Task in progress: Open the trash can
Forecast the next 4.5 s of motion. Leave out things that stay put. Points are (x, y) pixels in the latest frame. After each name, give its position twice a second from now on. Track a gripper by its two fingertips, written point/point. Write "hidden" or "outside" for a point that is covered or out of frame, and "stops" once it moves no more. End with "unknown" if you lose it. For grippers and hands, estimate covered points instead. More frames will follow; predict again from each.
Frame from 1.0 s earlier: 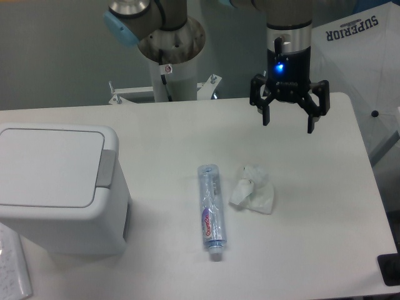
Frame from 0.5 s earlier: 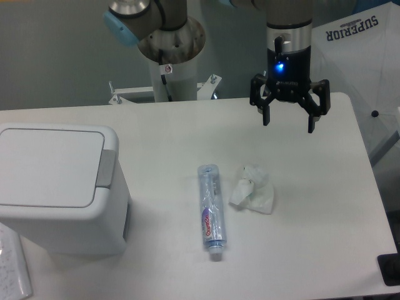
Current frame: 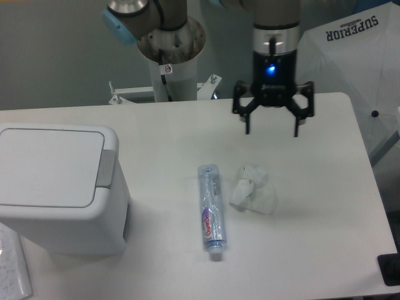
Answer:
white trash can lid: (49, 167) (49, 167) (49, 167) (49, 167) (49, 167) (49, 167) (49, 167) (45, 166) (7, 149) (3, 149)
gripper: (298, 132)/(253, 131) (231, 147)/(187, 147) (190, 159)/(145, 155) (175, 163)/(130, 159) (167, 169)/(122, 164) (160, 173)/(114, 167) (160, 175)/(114, 169) (160, 175)/(115, 170) (161, 176)/(116, 171) (161, 174)/(114, 168)

